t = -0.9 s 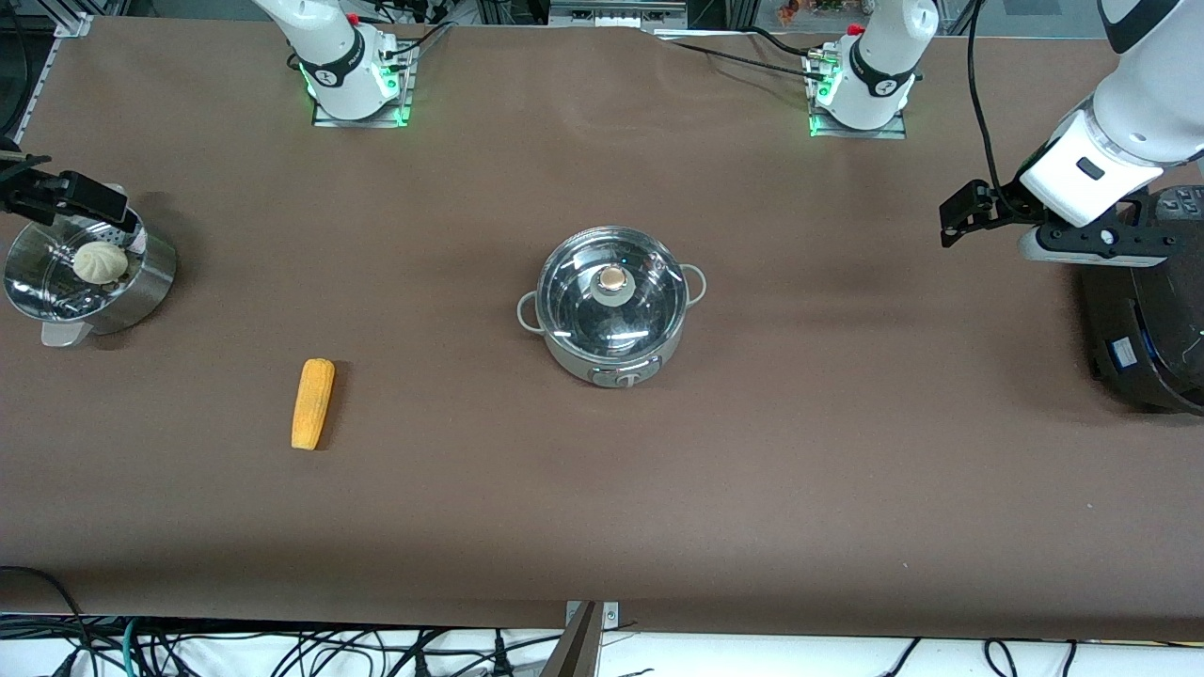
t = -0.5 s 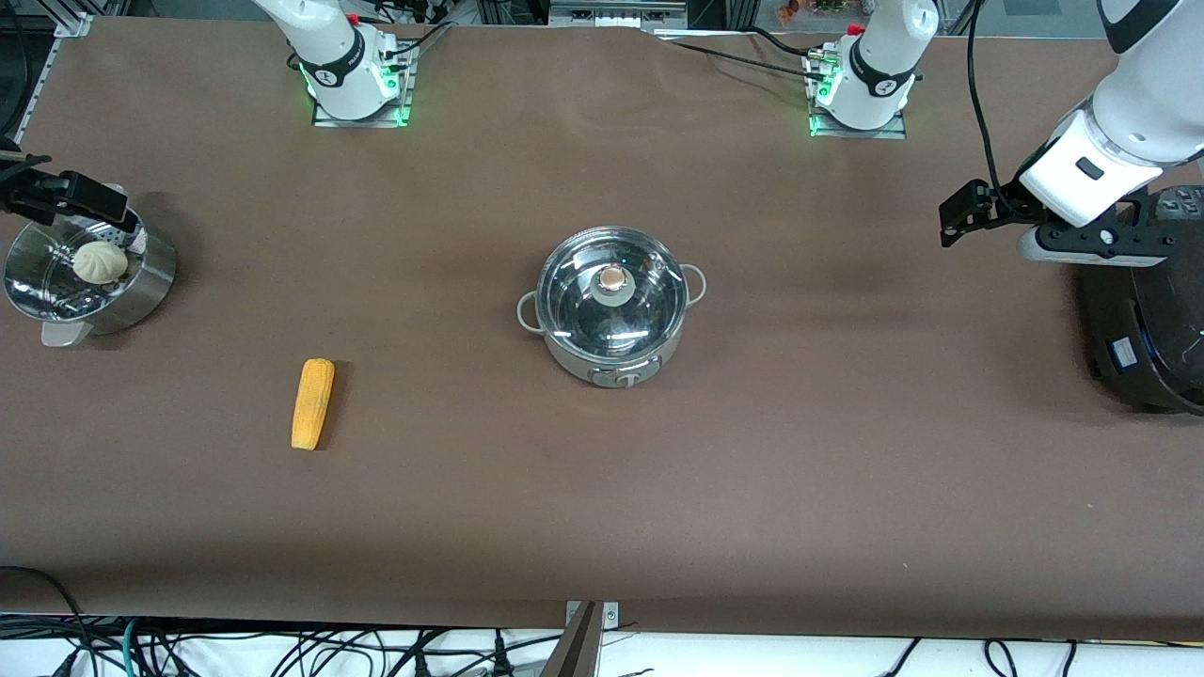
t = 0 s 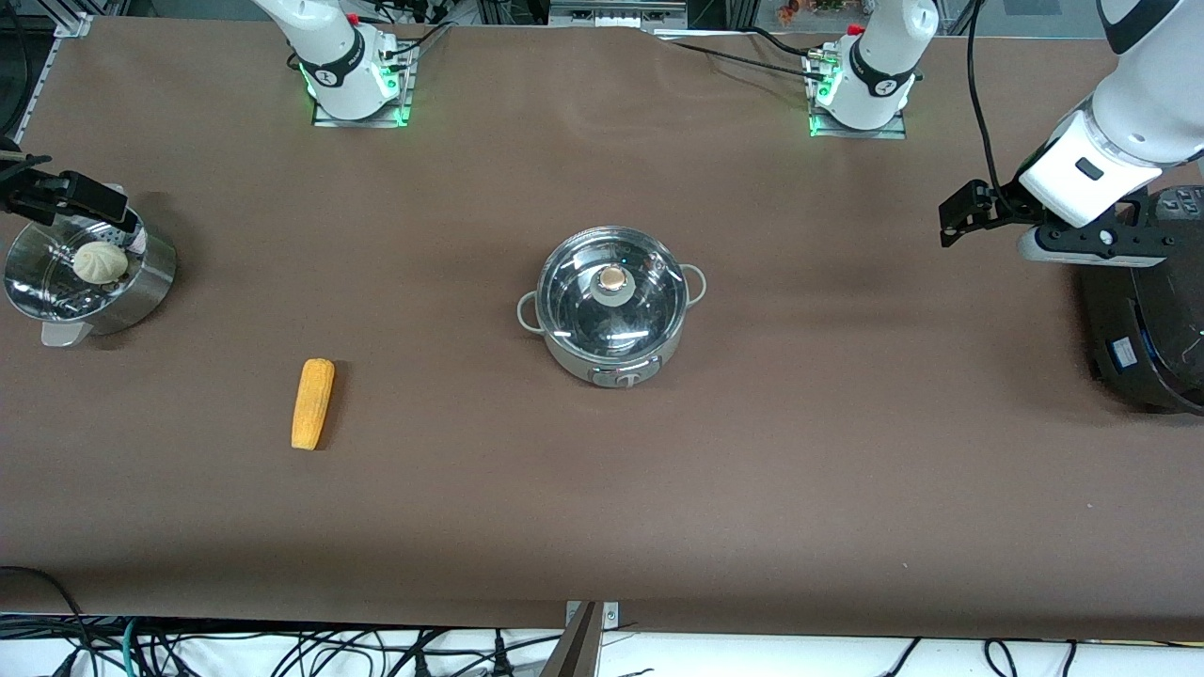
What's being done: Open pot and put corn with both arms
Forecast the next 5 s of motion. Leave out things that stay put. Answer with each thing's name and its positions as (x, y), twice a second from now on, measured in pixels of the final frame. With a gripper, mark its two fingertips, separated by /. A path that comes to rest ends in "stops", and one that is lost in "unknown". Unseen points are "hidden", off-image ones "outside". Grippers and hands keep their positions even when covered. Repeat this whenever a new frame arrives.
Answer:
yellow corn cob: (312, 404) (312, 404) (312, 404) (312, 404) (313, 404) (315, 404) (316, 404) (275, 368) (304, 330) (494, 303) (594, 305)
glass pot lid with knob: (611, 292) (611, 292) (611, 292) (611, 292) (611, 292) (611, 292) (611, 292) (613, 294) (740, 280) (857, 325) (850, 349)
robot's left gripper: (945, 240)/(1019, 245) (942, 243)/(1014, 247) (917, 247)/(986, 253) (761, 236)/(831, 235) (602, 273)/(662, 272) (582, 276)/(638, 278) (582, 273)/(632, 276) (596, 278)/(626, 280) (702, 261)/(737, 258) (875, 310)/(909, 311) (841, 335)/(871, 339)
robot's right gripper: (55, 218)/(130, 225) (54, 218)/(129, 225) (55, 221)/(130, 228) (170, 333)/(232, 336) (267, 398)/(316, 402) (283, 404)/(328, 407) (305, 405)/(327, 407) (273, 377)/(291, 378) (264, 328)/(283, 328) (495, 306)/(513, 308) (596, 290)/(613, 291)

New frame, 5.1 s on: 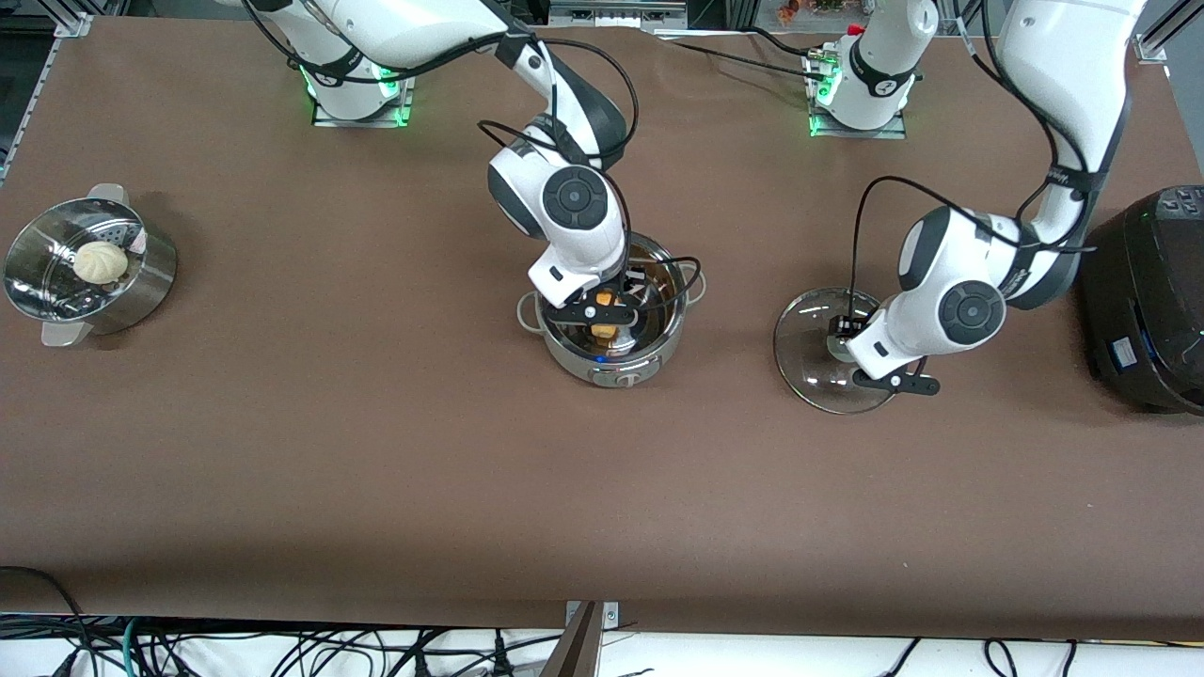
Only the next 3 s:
robot's left gripper: (839, 332)/(878, 337) (896, 290)/(963, 295) (949, 262)/(1028, 266) (951, 254)/(1030, 257) (952, 250)/(1026, 253) (950, 232)/(1025, 236) (953, 229)/(1027, 232)
robot's right gripper: (598, 292)/(614, 293) (594, 296)/(620, 298) (471, 259)/(539, 263) (82, 281)/(162, 295) (51, 245)/(123, 256) (75, 239)/(149, 247) (77, 247)/(150, 256)

